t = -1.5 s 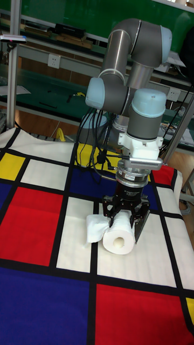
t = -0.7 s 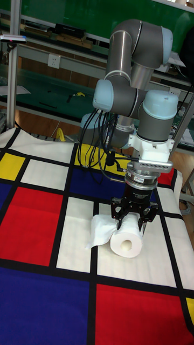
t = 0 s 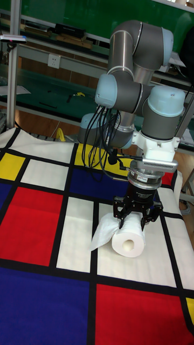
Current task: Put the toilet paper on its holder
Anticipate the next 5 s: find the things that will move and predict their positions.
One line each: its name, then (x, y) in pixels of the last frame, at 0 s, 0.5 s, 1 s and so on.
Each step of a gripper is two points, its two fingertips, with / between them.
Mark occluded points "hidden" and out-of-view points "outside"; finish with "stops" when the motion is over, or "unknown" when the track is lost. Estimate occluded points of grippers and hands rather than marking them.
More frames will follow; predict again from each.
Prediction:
white toilet paper roll: (129, 235) (131, 234) (133, 234) (135, 235) (134, 236) (134, 236) (135, 237) (135, 237) (134, 237) (133, 234) (133, 231)
black two-finger gripper: (120, 229)/(142, 231) (122, 229)/(144, 230) (123, 228)/(146, 230) (125, 229)/(148, 231) (125, 230)/(148, 232) (125, 231)/(148, 233) (125, 231)/(148, 234) (125, 232)/(148, 234) (125, 231)/(147, 233) (124, 228)/(146, 231) (124, 225)/(146, 228)

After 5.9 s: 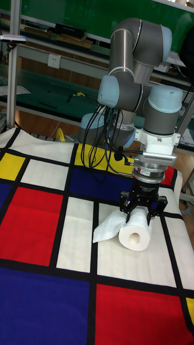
white toilet paper roll: (136, 229) (137, 227) (138, 225) (139, 222) (139, 219) (138, 216) (136, 212) (134, 210) (134, 209) (134, 207) (134, 205)
shiny metal toilet paper holder: hidden hidden hidden (135, 226) (135, 224) (133, 223) (132, 220) (130, 217) (130, 216) (130, 214) (131, 212)
black two-finger gripper: (127, 223)/(149, 226) (128, 222)/(149, 224) (129, 219)/(150, 222) (130, 217)/(151, 220) (130, 215)/(150, 216) (129, 211)/(149, 213) (127, 208)/(147, 210) (126, 205)/(146, 208) (126, 204)/(145, 207) (126, 202)/(145, 205) (126, 200)/(145, 203)

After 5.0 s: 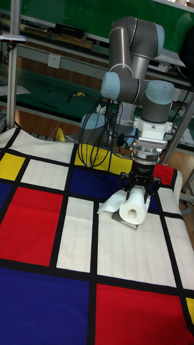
white toilet paper roll: (134, 205) (132, 202) (131, 201) (133, 201) (134, 201) (136, 201) (139, 204) (143, 206) (146, 209) (147, 211) (148, 212)
shiny metal toilet paper holder: (131, 212) (129, 209) (128, 208) (129, 208) (130, 209) (131, 210) (134, 213) (138, 215) (141, 218) (142, 221) (143, 222)
black two-finger gripper: (126, 200)/(145, 203) (125, 197)/(143, 201) (125, 196)/(143, 200) (126, 197)/(144, 200) (127, 197)/(146, 200) (129, 196)/(147, 200) (132, 199)/(151, 203) (135, 201)/(154, 205) (138, 203)/(158, 207) (139, 206)/(159, 210) (140, 207)/(160, 211)

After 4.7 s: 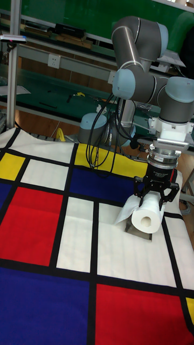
white toilet paper roll: (148, 212) (148, 212) (148, 213) (148, 215) (148, 217) (149, 220) (149, 222) (151, 225) (151, 228) (151, 231) (151, 233)
shiny metal toilet paper holder: (143, 222) (143, 222) (142, 222) (142, 224) (142, 227) (143, 229) (143, 232) (144, 235) (145, 237) (145, 238) (145, 239)
black two-finger gripper: (140, 207)/(160, 211) (140, 207)/(160, 211) (139, 208)/(160, 211) (139, 210)/(160, 213) (139, 212)/(160, 215) (140, 214)/(161, 218) (140, 217)/(162, 220) (141, 220)/(163, 223) (142, 222)/(164, 225) (142, 225)/(164, 228) (142, 228)/(163, 231)

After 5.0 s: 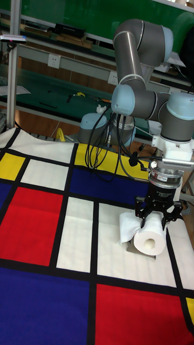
white toilet paper roll: (151, 233) (151, 230) (151, 227) (151, 226) (151, 225) (150, 223) (150, 222) (151, 222) (152, 223) stops
black two-finger gripper: (142, 228)/(163, 231) (142, 225)/(164, 228) (143, 222)/(164, 225) (142, 221)/(163, 223) (142, 220)/(163, 222) (141, 219)/(162, 221) (141, 217)/(161, 220) (142, 218)/(162, 219) (144, 218)/(164, 219) (144, 218)/(166, 219) (143, 219)/(167, 220)

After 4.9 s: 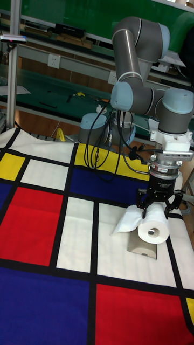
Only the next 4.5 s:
white toilet paper roll: (154, 223) (153, 223) (153, 224) (152, 225) (151, 225) stops
black two-finger gripper: (143, 219)/(167, 219) (143, 219)/(167, 220) (142, 220)/(166, 220) (141, 219)/(165, 219) (140, 218)/(165, 218) (139, 218)/(164, 218) (140, 216)/(149, 216) (137, 215)/(142, 215) (132, 214)/(136, 215) (127, 213)/(130, 214)

